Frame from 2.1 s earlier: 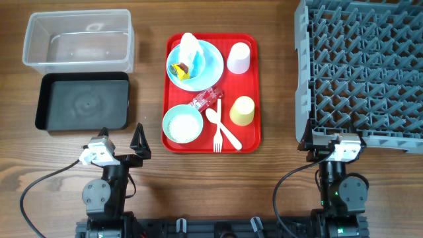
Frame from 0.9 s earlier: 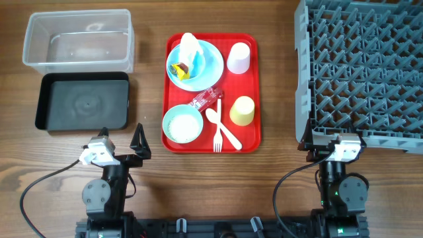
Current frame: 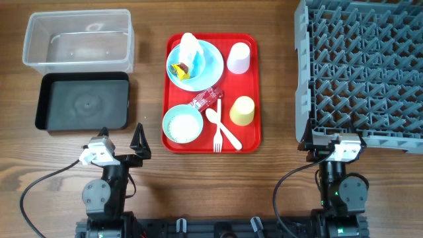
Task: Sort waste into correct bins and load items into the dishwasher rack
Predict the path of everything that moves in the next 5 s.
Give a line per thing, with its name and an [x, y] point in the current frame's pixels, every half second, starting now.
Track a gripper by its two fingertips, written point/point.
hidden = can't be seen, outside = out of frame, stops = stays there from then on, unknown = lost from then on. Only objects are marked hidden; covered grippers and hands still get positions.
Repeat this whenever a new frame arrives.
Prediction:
robot's left gripper: [107, 128]/[139, 124] [120, 122]/[152, 127] [113, 99]/[147, 101] [141, 55]/[175, 58] [165, 50]/[196, 53] [167, 65]/[192, 67] [172, 72]/[189, 73] [180, 71]/[181, 71] [179, 66]/[179, 66] [146, 41]/[146, 41] [84, 34]/[111, 27]
robot's right gripper: [309, 119]/[347, 121] [305, 119]/[345, 117] [316, 110]/[360, 105] [291, 85]/[328, 76] [277, 94]/[307, 92] [278, 92]/[304, 91] stops

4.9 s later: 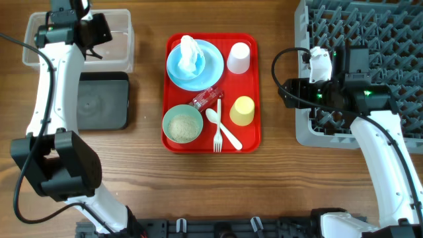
yellow wrapper: hidden [87, 50] [87, 50] [87, 50] [87, 50] [87, 50] [87, 50] hidden [64, 53] stops
crumpled white napkin: [190, 54] [190, 54] [190, 54] [190, 54] [190, 54] [176, 13] [101, 20] [100, 54] stops
robot's left gripper: [94, 31]/[101, 29] [102, 35]/[134, 29] [173, 49]/[202, 56] [181, 62]/[198, 66] [190, 64]/[190, 64] [167, 29]/[167, 29] [81, 31]/[113, 26] [123, 51]/[150, 49] [187, 93]/[209, 99] [192, 91]/[212, 99] [197, 97]/[208, 101]

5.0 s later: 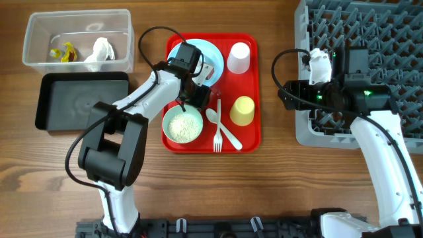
red wrapper: [206, 99] [206, 99] [206, 83] [139, 58] [119, 45] [122, 44] stops
green bowl: [182, 124] [182, 124] [182, 124] [182, 124] [182, 124] [182, 124] [182, 124] [182, 124] [182, 125] [160, 109] [118, 93]
white rice: [183, 128] [183, 128] [183, 128] [183, 128] [183, 128] [183, 128] [183, 128] hidden [182, 130] [160, 113] [116, 99]
robot's left gripper: [197, 97]/[208, 101] [203, 100]/[203, 100] [206, 76]/[206, 76] [126, 29]/[127, 29] [90, 28]/[122, 21] [159, 79]/[189, 77] [196, 123]/[227, 127] [198, 129]/[211, 131] [204, 128]/[204, 128] [188, 100]/[188, 100] [124, 80]/[124, 80]

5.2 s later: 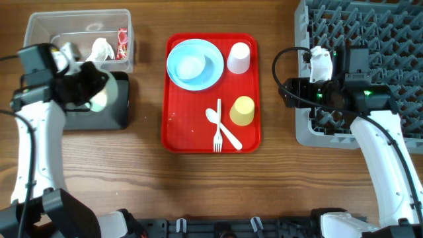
green bowl: [99, 91] [93, 86] [88, 81] [88, 77] [87, 78] [86, 78] [111, 81] [142, 84] [170, 91] [180, 106] [180, 106]
white rice: [95, 98] [90, 96] [87, 97] [89, 108] [90, 107] stops
robot's left gripper: [106, 76]/[106, 76] [88, 70]/[88, 70] [83, 73]/[83, 73] [79, 70]/[79, 70] [78, 71]/[78, 71] [76, 71]/[76, 71] [76, 70]/[76, 70] [115, 54]/[115, 54] [192, 90]/[192, 90] [198, 107]/[199, 108] [196, 108]/[208, 111]

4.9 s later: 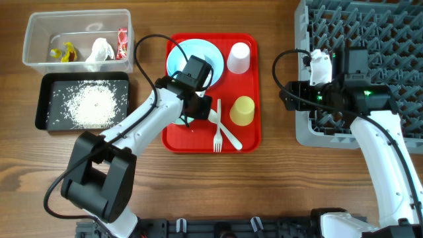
yellow cup: [242, 111] [242, 111] [242, 111] [242, 111] [243, 110] [239, 110] [265, 102] [291, 93] [326, 90] [376, 106] [386, 116]
robot's left gripper: [198, 109]/[203, 110] [176, 94]/[207, 94] [133, 84]/[165, 74] [112, 90]/[142, 76] stops
robot's right gripper: [281, 94]/[304, 93] [268, 85]/[291, 82] [238, 97]/[265, 93] [236, 108]/[264, 104] [236, 109]/[260, 106] [231, 109]/[251, 105] [235, 108]/[252, 104] [247, 94]/[268, 91] [327, 87]/[351, 92] [386, 97]/[405, 112] [390, 105]/[406, 120]

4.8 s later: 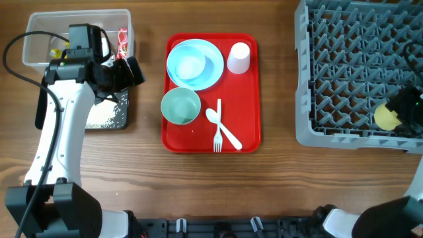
yellow cup: [389, 116] [383, 117] [379, 122] [378, 125] stops
pale pink cup: [239, 58] [239, 58] [239, 58] [239, 58] [239, 58] [239, 58] [239, 58] [240, 57] [244, 58] [254, 61] [310, 87]
robot's right gripper: [393, 104]/[410, 120] [388, 105]/[404, 120] [384, 107]/[402, 124] [385, 103]/[406, 123] [323, 45]/[352, 52] [237, 33]/[263, 34] [232, 49]/[255, 50] [231, 55]/[252, 55] [232, 54]/[250, 53] [243, 56]/[263, 55] [300, 79]/[326, 82]

